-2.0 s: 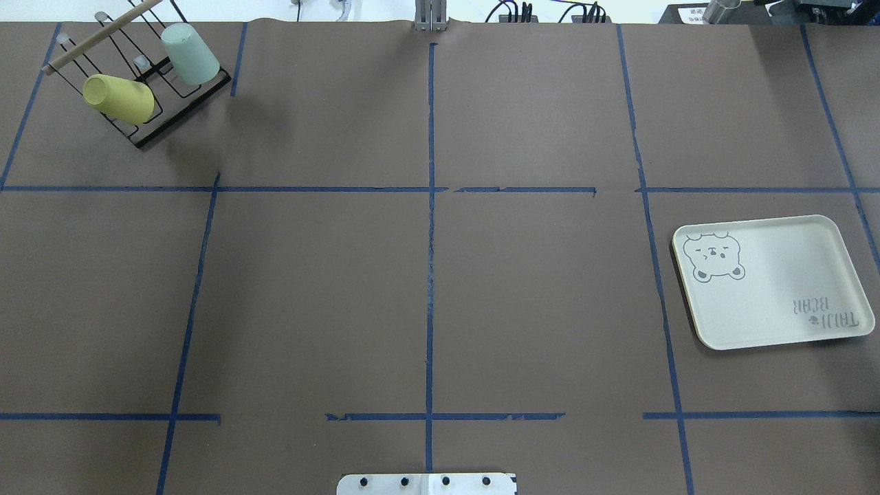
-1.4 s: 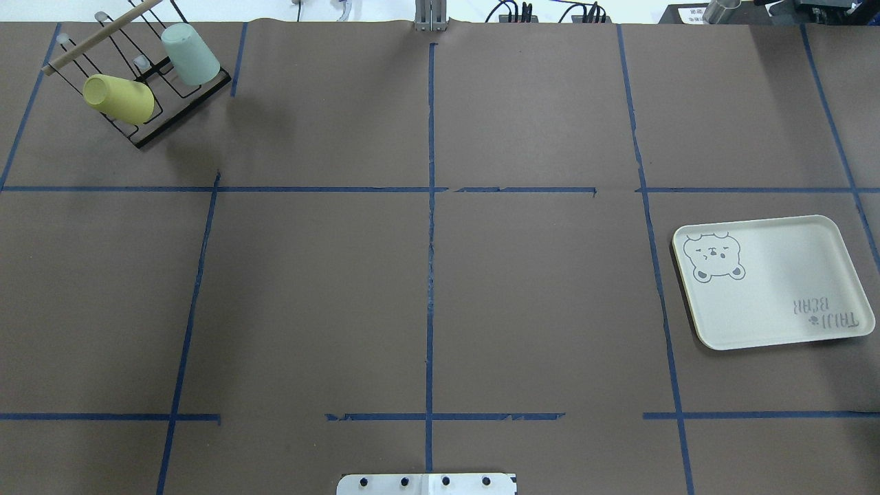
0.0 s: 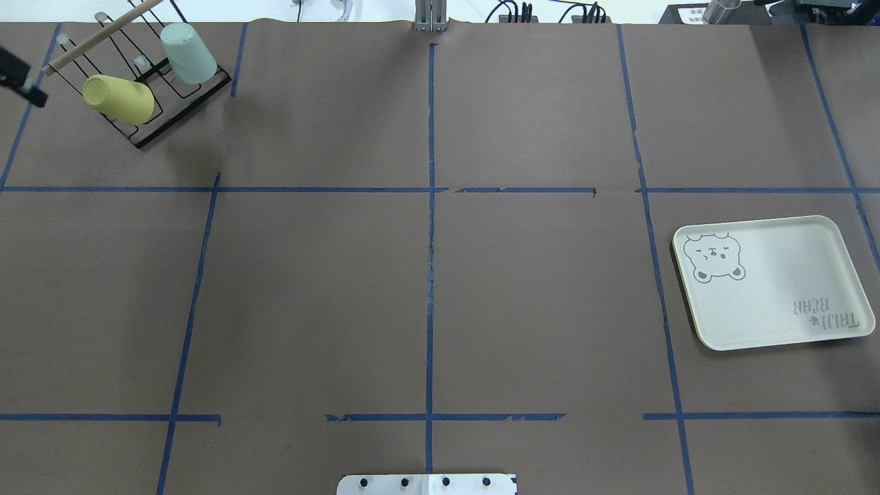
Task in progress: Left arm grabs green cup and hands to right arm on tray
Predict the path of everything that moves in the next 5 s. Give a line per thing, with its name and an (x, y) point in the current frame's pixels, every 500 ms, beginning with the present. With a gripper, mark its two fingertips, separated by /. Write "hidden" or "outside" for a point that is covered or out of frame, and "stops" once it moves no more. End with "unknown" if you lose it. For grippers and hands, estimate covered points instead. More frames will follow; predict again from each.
pale green cup: (190, 54) (190, 54) (190, 54) (190, 54) (190, 54) (190, 54) (190, 54) (178, 37) (160, 18) (179, 45) (297, 133)
robot's left gripper: outside/(42, 105) (111, 63)/(165, 58) (146, 40)/(198, 37) (148, 32)/(200, 31) (154, 42)/(205, 42) (158, 48)/(206, 48) (161, 45)/(205, 46) (168, 36)/(203, 36) (134, 7)/(169, 2) (141, 28)/(178, 14) (277, 135)/(314, 116)

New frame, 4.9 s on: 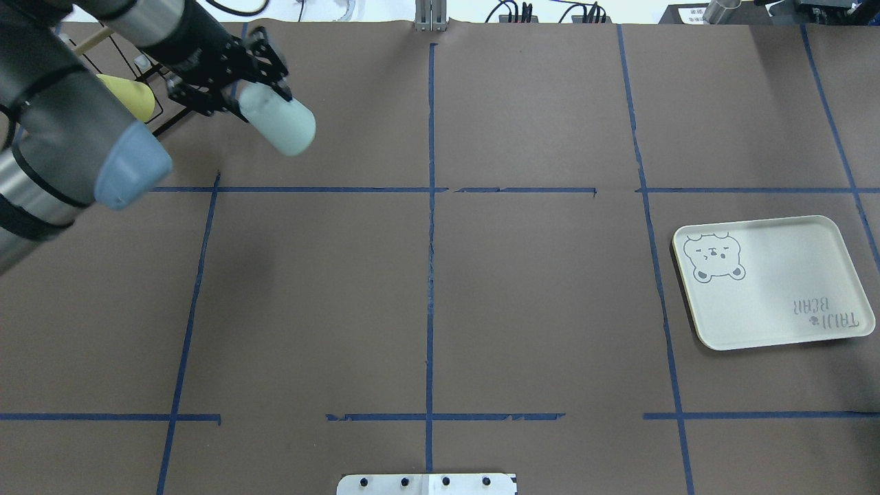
pale green cup: (276, 118) (396, 201) (479, 261) (486, 273) (493, 286) (498, 295) (504, 294) (516, 295) (524, 299) stops
robot's left gripper: (253, 116)/(289, 98) (385, 207)/(419, 185) (473, 275)/(497, 251) (487, 289)/(494, 252) (482, 307)/(480, 264) (490, 315)/(487, 272) (497, 314)/(494, 270) (506, 313)/(503, 269) (517, 315)/(515, 272) (519, 314)/(516, 270) (517, 308)/(514, 263)
robot's right gripper: outside (821, 237)/(856, 232) (719, 201)/(746, 216) (670, 203)/(684, 230) (633, 225)/(633, 257) (588, 230)/(582, 268) (571, 243)/(566, 280) (553, 259)/(550, 295) (533, 270)/(533, 305) (518, 285)/(519, 301) (516, 290)/(517, 298)

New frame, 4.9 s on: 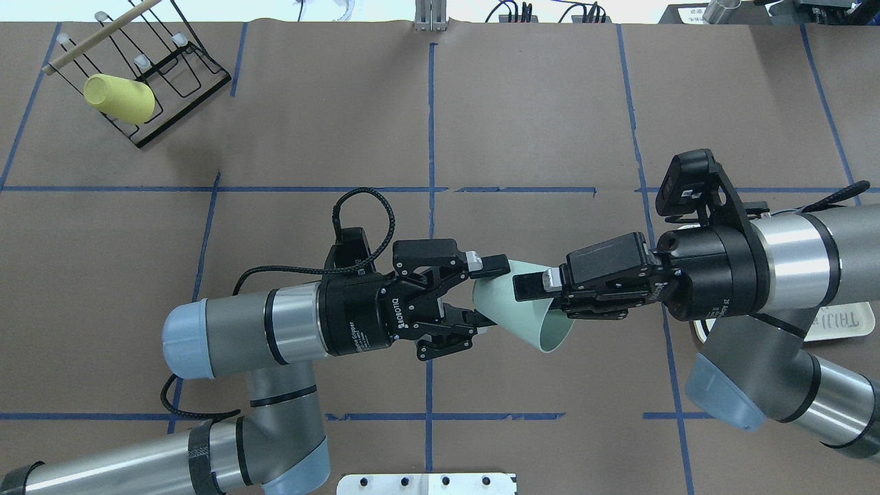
pale green cup: (523, 305) (513, 299) (507, 292) (511, 268) (579, 208) (665, 171) (773, 192) (828, 232) (828, 272) (800, 286) (788, 276)
robot's left gripper: (517, 309)/(514, 265) (510, 295)/(505, 242) (485, 267)/(475, 202) (444, 216)/(437, 154) (416, 204)/(439, 165) (355, 201)/(397, 181) (266, 177)/(321, 177) (190, 166)/(251, 174) (136, 173)/(199, 182) stops
robot's right gripper: (517, 288)/(518, 300) (517, 293)/(518, 298) (516, 292)/(517, 295) (520, 262)/(520, 265) (573, 195)/(574, 198) (655, 156)/(658, 159) (752, 184)/(756, 184) (830, 247)/(834, 246) (815, 286)/(817, 285) (787, 301)/(790, 300) (770, 289)/(772, 289)

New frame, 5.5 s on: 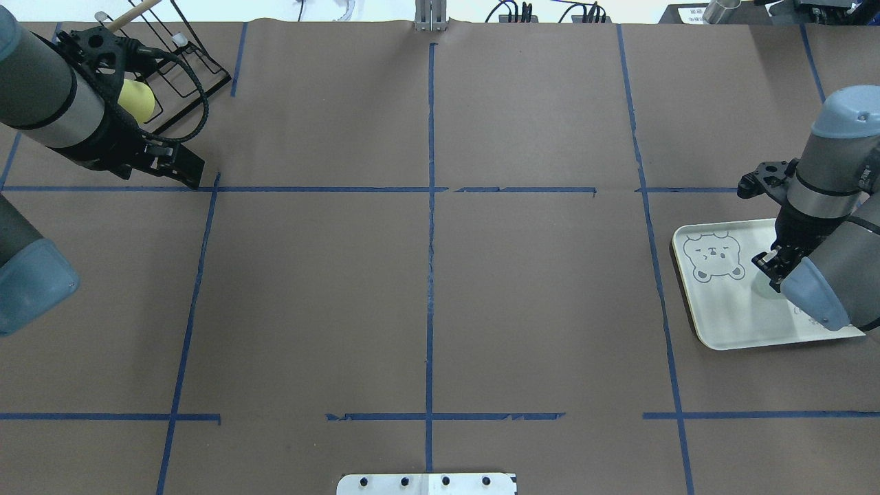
robot's left gripper: (133, 174)/(196, 183) (133, 174)/(196, 183) (121, 177)/(185, 186) (19, 186)/(83, 203) outside outside outside stops
robot's right gripper: (775, 290)/(778, 289) (773, 287)/(789, 281) (807, 241)/(857, 227) outside outside outside outside outside outside stops

